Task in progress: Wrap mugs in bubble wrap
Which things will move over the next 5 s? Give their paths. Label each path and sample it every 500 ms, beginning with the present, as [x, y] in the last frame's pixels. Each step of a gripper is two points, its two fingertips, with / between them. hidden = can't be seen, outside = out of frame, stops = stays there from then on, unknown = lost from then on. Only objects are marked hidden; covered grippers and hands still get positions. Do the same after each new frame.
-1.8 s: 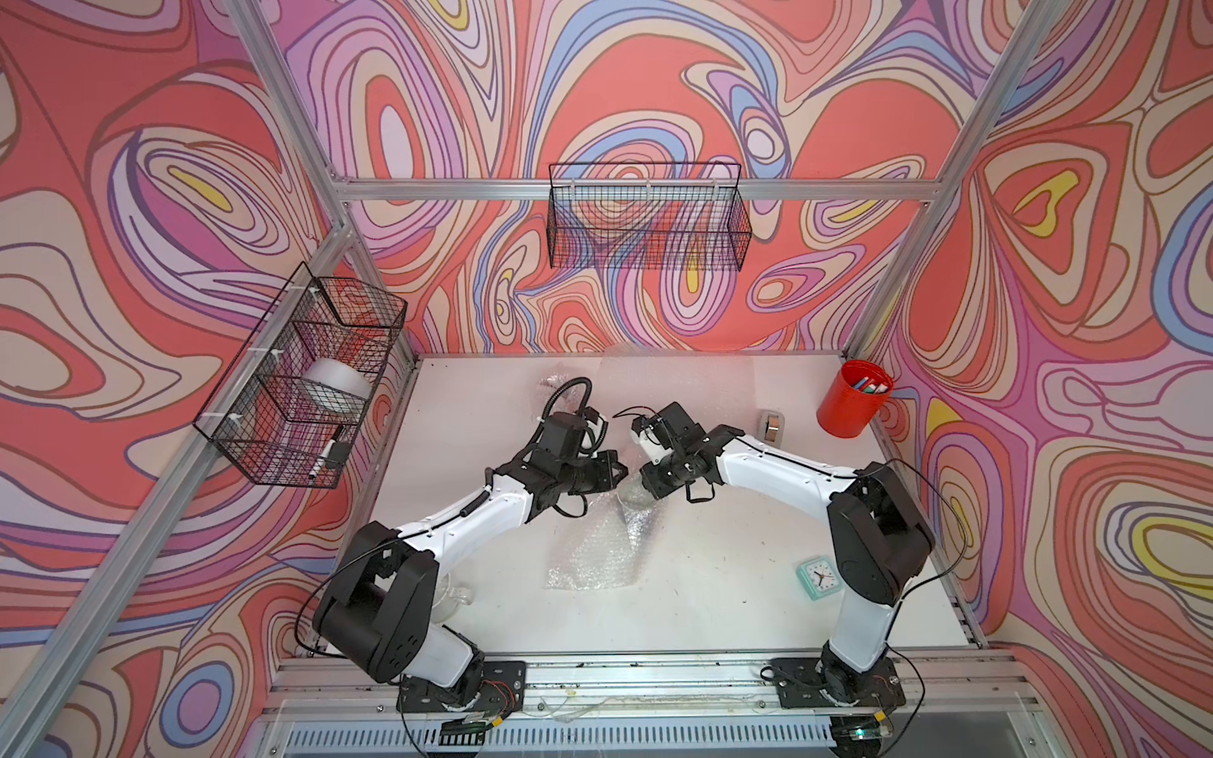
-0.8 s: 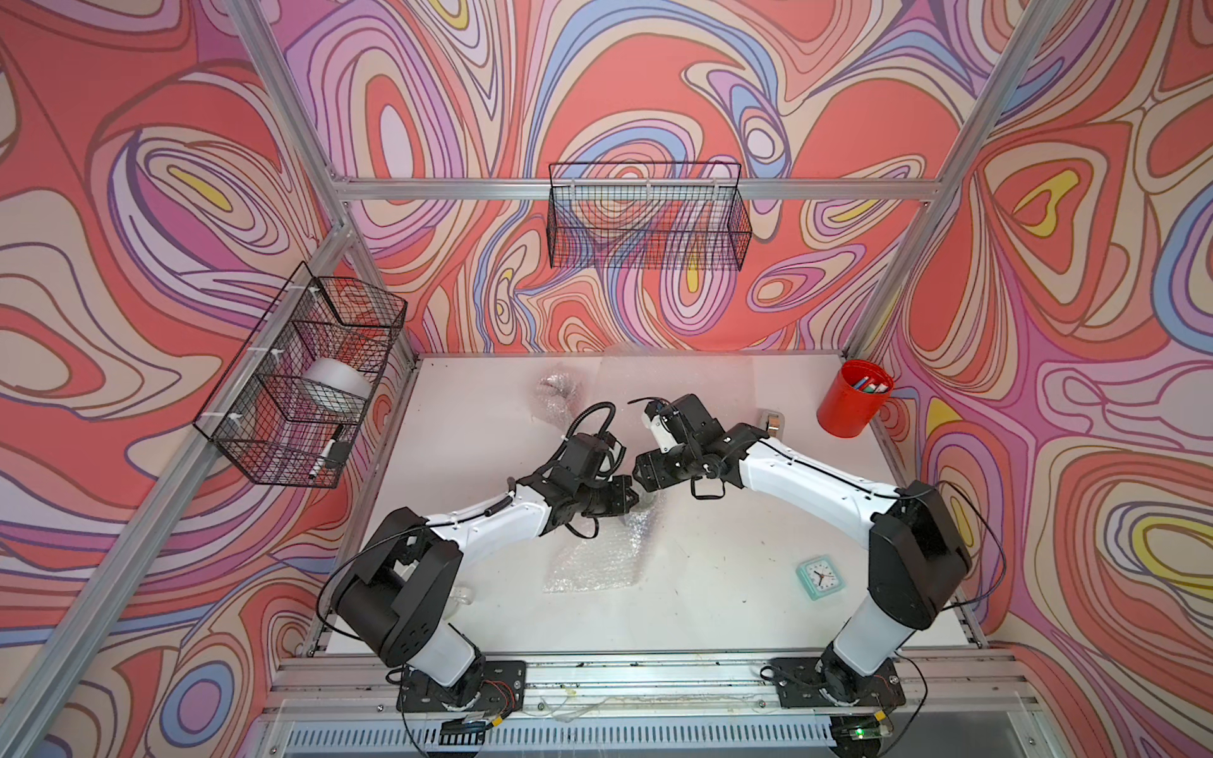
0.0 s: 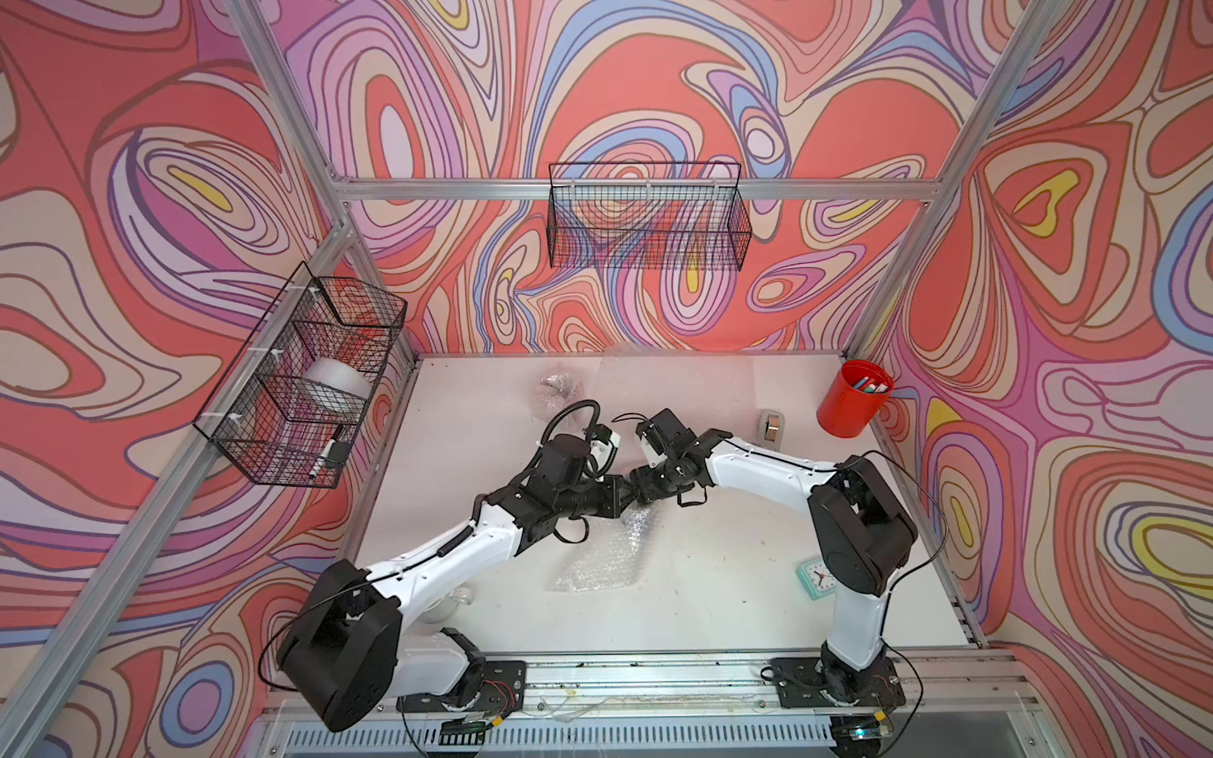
clear bubble wrap sheet: [608, 536] [608, 536] [608, 536] [611, 536] [613, 533] [614, 531] [614, 531] [614, 529] [626, 515] [626, 516] [619, 524]
robot's left gripper: [635, 492]/[639, 492] [597, 489]/[625, 488] [598, 495]/[625, 493] [596, 494]/[625, 491] [550, 547]/[575, 541] [534, 574]/[562, 567] [546, 572]/[565, 567] [559, 565]/[560, 564] [592, 524]/[592, 524] [587, 527]/[592, 526] [544, 518]/[555, 515]

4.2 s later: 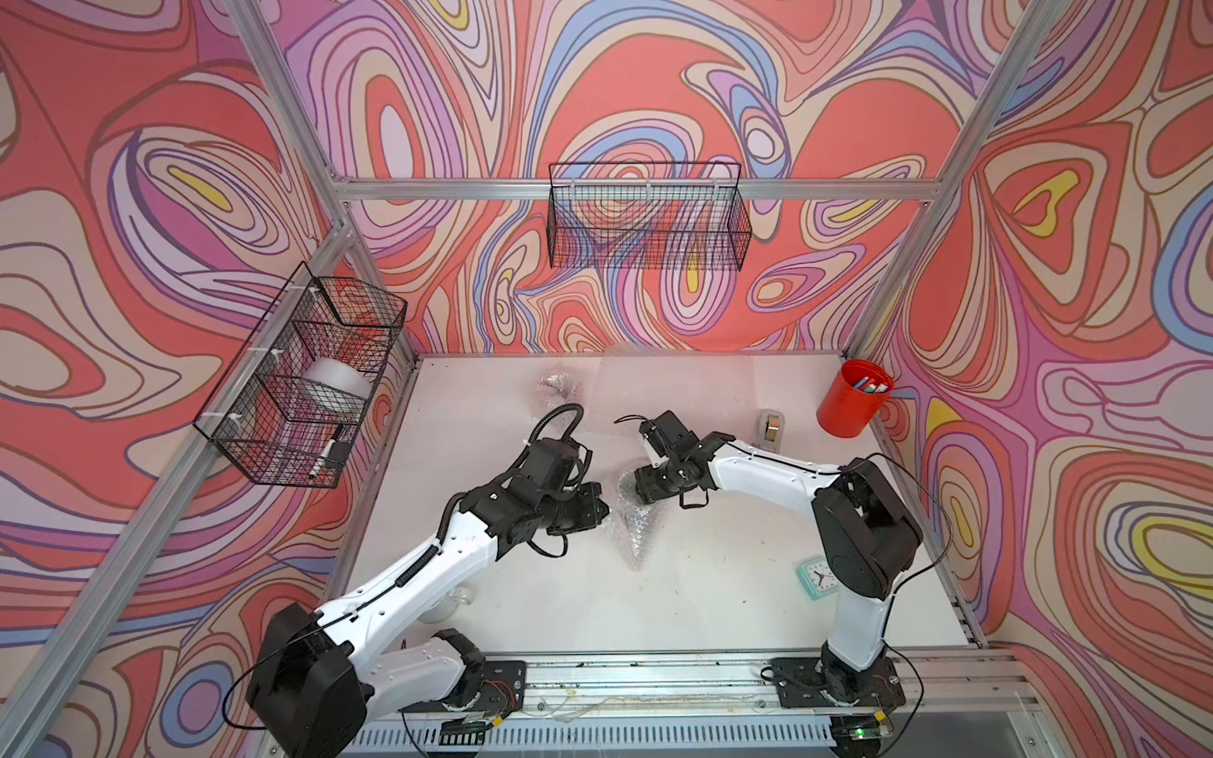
clear bubble wrap sheet: [629, 512] [623, 519] [617, 527] [614, 531] [614, 531] [614, 531] [614, 531] [614, 530] [619, 524] [632, 511] [636, 508]
robot's left gripper: [607, 511]/[608, 511] [536, 547]/[562, 540] [579, 501]/[579, 501] [614, 537]/[614, 537] [600, 538]/[604, 538] [544, 565]/[561, 563] [544, 575]/[568, 571] [555, 572]/[567, 570] [568, 555]/[569, 555] [608, 506]/[609, 506] [639, 491]/[640, 491]

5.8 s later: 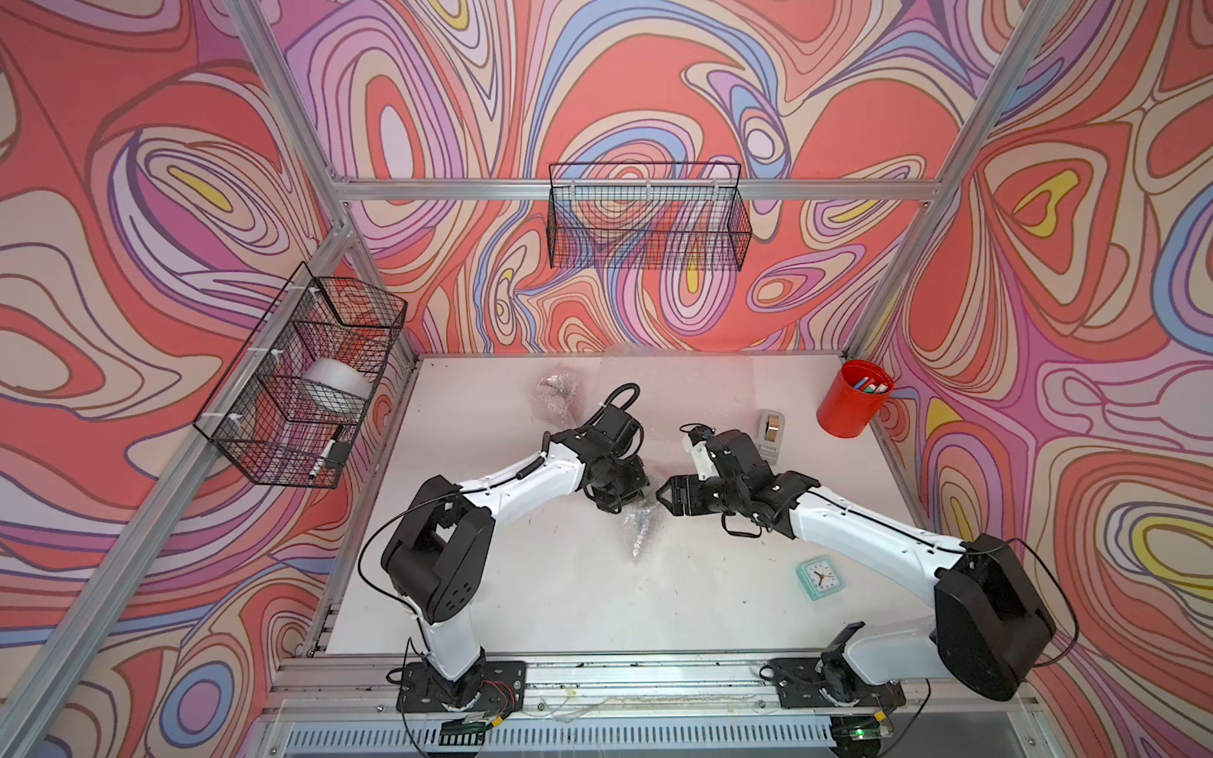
robot's left gripper: [642, 496]/[642, 496] [642, 497]/[642, 497] [643, 497]/[643, 497] [643, 497]/[643, 497] [640, 493]/[642, 492] [621, 465]/[635, 460] [600, 479]/[623, 481] [603, 491]/[633, 492] [610, 508]/[634, 500] stops
robot's right gripper: [657, 495]/[686, 492] [644, 504]/[669, 505] [639, 510]/[660, 515] [636, 507]/[656, 515] [636, 506]/[654, 515] [637, 503]/[655, 513] [636, 502]/[655, 511] [637, 502]/[657, 511] [659, 486]/[680, 493] [634, 535]/[667, 523] [641, 523]/[661, 518]

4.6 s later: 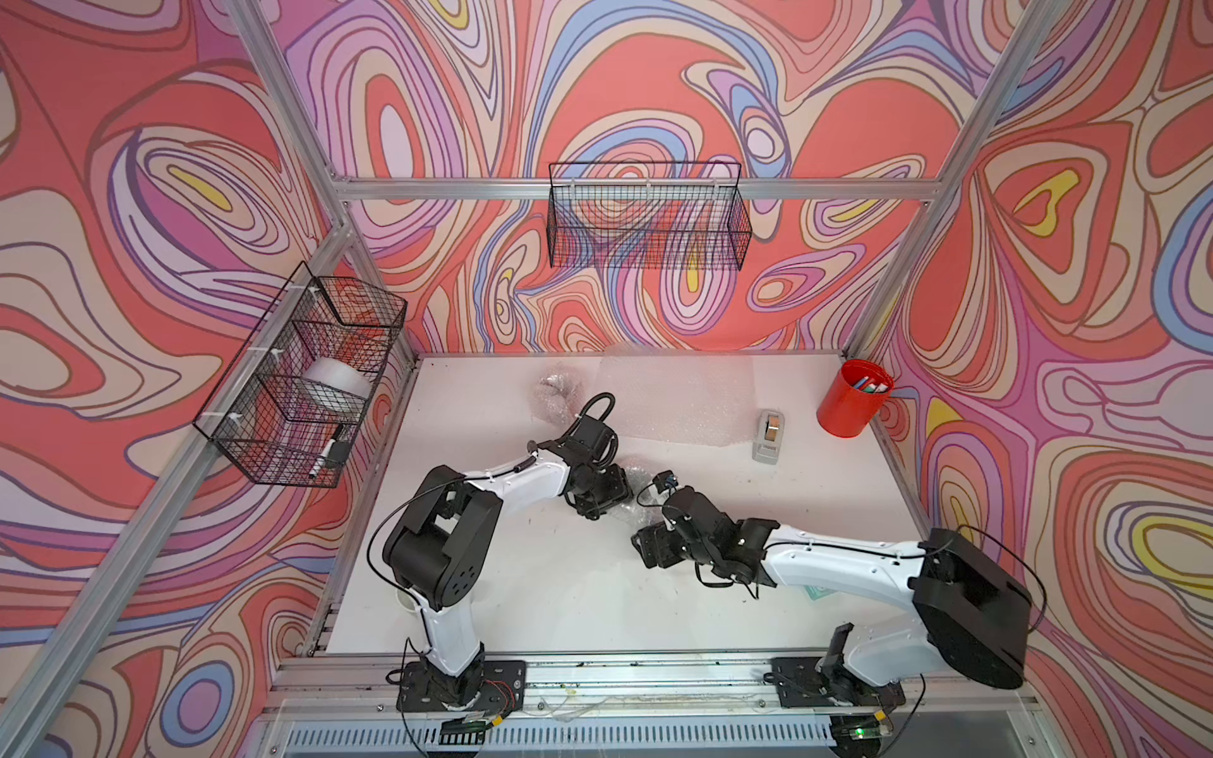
robot's right gripper: [633, 540]/[667, 527] [645, 522]/[659, 519] [658, 517]/[660, 517] [662, 509]/[677, 511] [645, 505]/[671, 497] [638, 504]/[660, 494] [652, 496]/[653, 495] [656, 492]/[656, 492] [654, 504]/[678, 497] [665, 520]/[666, 520] [661, 510]/[677, 508]

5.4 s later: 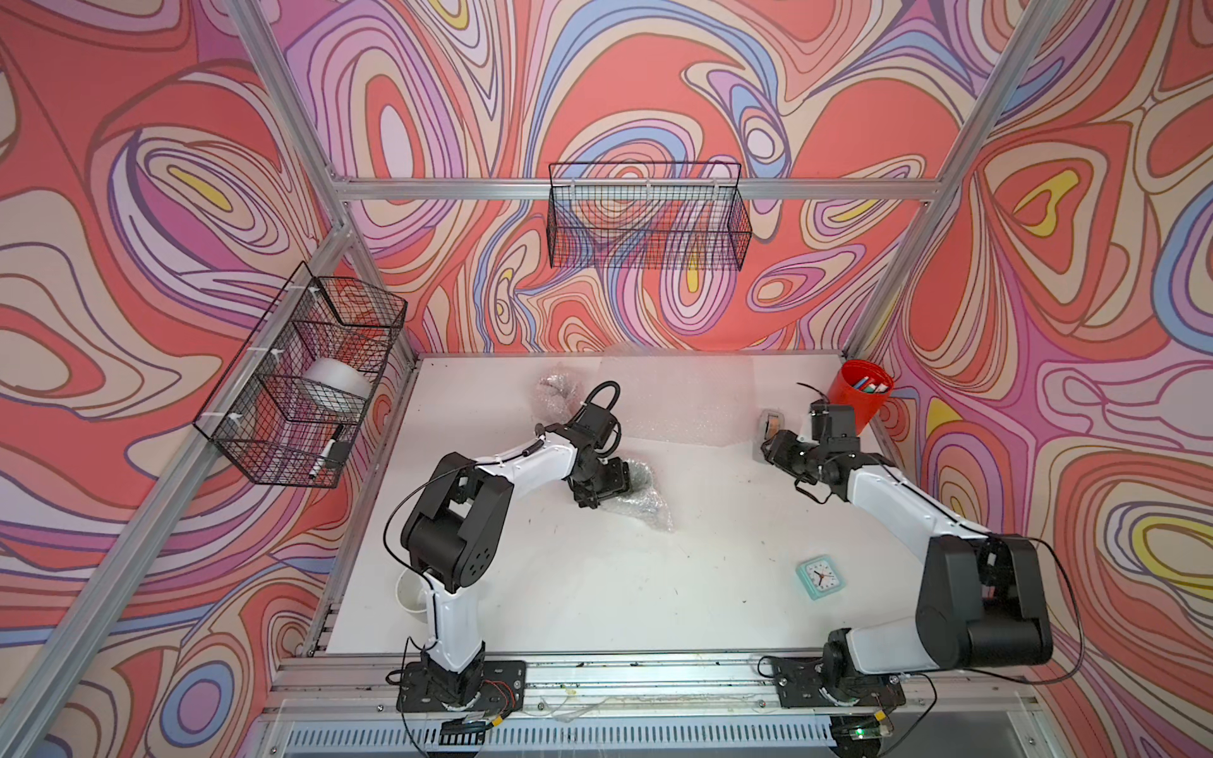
piece of clear tape: hidden [768, 440] [768, 440] [768, 440] [768, 438] [765, 480] [774, 502] [785, 509] [794, 511] [739, 481] [667, 443]
robot's right gripper: [761, 446]/[778, 456] [781, 431]/[787, 439] [768, 433]/[774, 442] [768, 439]/[769, 441] [771, 430]/[771, 430] [758, 485]/[758, 485] [775, 508]/[775, 508] [781, 509]/[781, 510] [799, 523]/[799, 524] [726, 455]/[726, 455] [646, 426]/[646, 426]

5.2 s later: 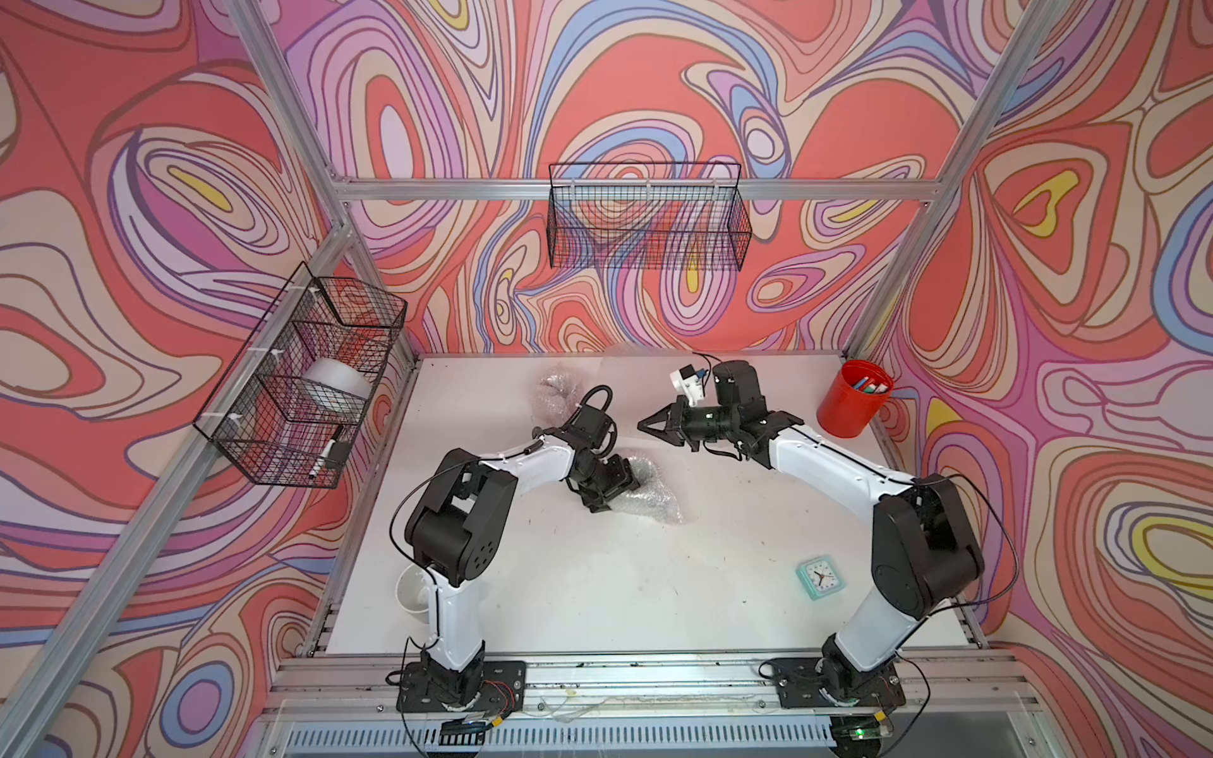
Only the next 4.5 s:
piece of clear tape: [639, 428] [639, 470] [639, 487] [639, 496] stops
robot's right gripper: [638, 426]/[638, 426] [640, 469]/[640, 470] [638, 489]/[639, 489] [640, 498]/[640, 498] [639, 501]/[639, 501] [633, 498]/[641, 500] [638, 503]/[651, 509] [642, 498]/[643, 498] [657, 508]/[658, 508] [640, 459]/[640, 459]

